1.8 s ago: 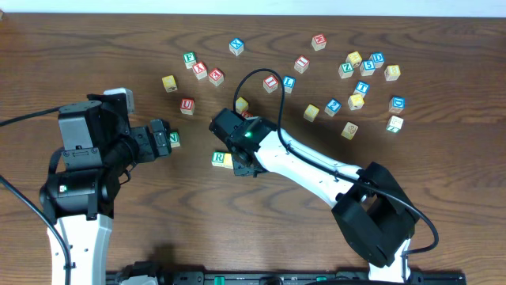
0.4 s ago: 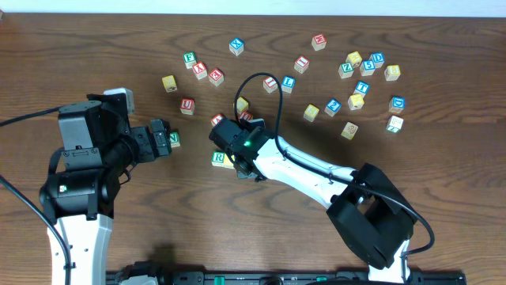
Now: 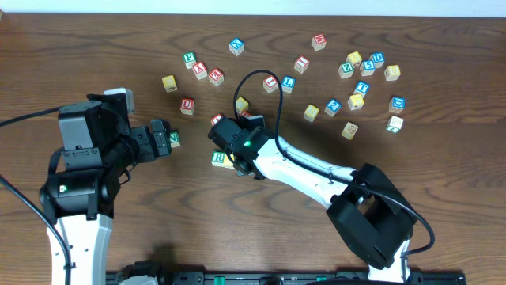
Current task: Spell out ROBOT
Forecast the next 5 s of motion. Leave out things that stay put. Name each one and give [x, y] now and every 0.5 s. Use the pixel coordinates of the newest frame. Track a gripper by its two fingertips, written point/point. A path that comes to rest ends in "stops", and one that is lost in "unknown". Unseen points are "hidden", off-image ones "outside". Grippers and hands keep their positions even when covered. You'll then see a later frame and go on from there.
robot's right gripper: [258, 160]/[263, 159] [258, 160]/[263, 159] [258, 160]/[263, 159] [255, 161]/[265, 160] [254, 162]/[266, 160] [254, 162]/[266, 160] [254, 161]/[266, 159] [256, 162]/[267, 161] [256, 151]/[271, 149] [293, 139]/[311, 141] [329, 134]/[349, 143]

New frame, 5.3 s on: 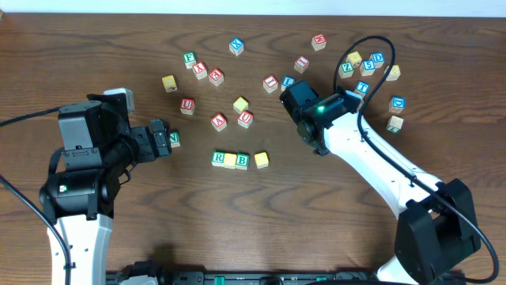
robot's right gripper: [328, 130]/[351, 141] [351, 87]/[372, 105] [357, 89]/[379, 106] [360, 77]/[381, 91] [356, 92]/[375, 104] [357, 86]/[371, 93] [361, 90]/[368, 94] [362, 88]/[368, 90] [349, 89]/[357, 90] [324, 114]/[333, 113] [299, 158]/[307, 158]

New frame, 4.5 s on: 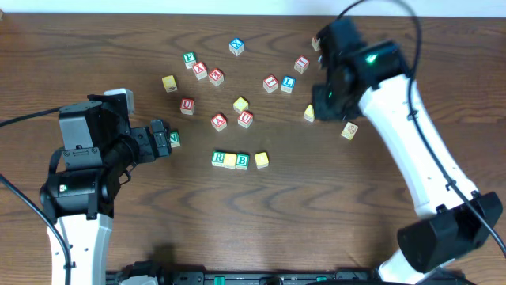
robot's right gripper: [324, 114]/[333, 113] [299, 158]/[307, 158] [287, 162]/[295, 161] [276, 155]/[286, 154] [275, 154]/[285, 153] [280, 135]/[283, 135] [282, 139]/[283, 139] [281, 142]/[281, 142] [279, 141]/[279, 141] [276, 141]/[276, 141] [274, 144]/[274, 144]

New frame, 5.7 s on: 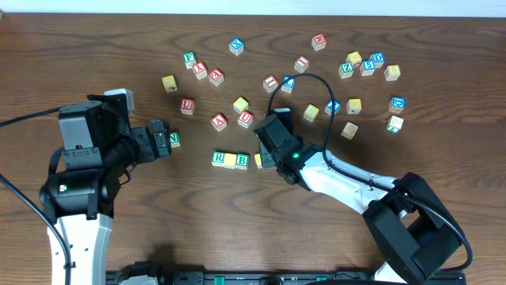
yellow O block: [262, 160] [262, 160] [262, 160] [258, 161] [252, 160] [250, 160] [250, 160] [250, 160] [250, 160] hidden hidden
blue T block: hidden [273, 159] hidden hidden hidden [262, 159] [262, 159] [262, 159] [262, 159] hidden hidden
robot's right gripper: [275, 145]/[275, 145] [292, 153]/[292, 153] [284, 157]/[284, 157] [278, 159]/[278, 159] [272, 159]/[272, 159] [270, 158]/[270, 158] [289, 152]/[289, 152] [288, 151]/[288, 151] [269, 125]/[269, 125] [246, 139]/[246, 139] [232, 167]/[232, 167]

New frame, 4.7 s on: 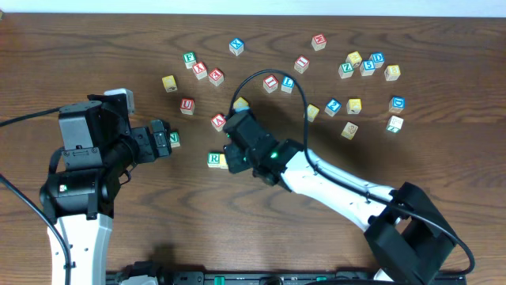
robot's right gripper: [235, 150]/[235, 150] [237, 171]/[237, 171] [242, 174]/[242, 174] [240, 176]/[240, 176] [239, 175]/[239, 175] [240, 172]/[240, 172] [240, 172]/[240, 172] [240, 172]/[240, 172] [240, 172]/[240, 172] [241, 171]/[241, 171] [237, 176]/[237, 176]

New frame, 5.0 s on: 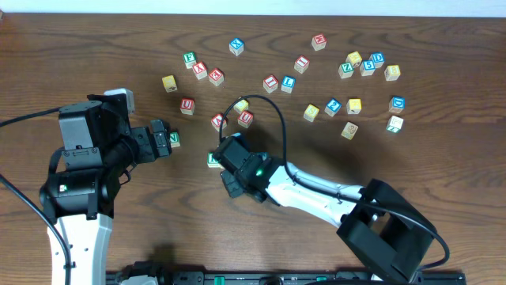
robot's right gripper: [237, 176]/[237, 176] [252, 160]/[252, 160] [300, 134]/[300, 134] [285, 124]/[285, 124] [265, 126]/[265, 126] [254, 137]/[254, 137] [253, 146]/[253, 146] stops

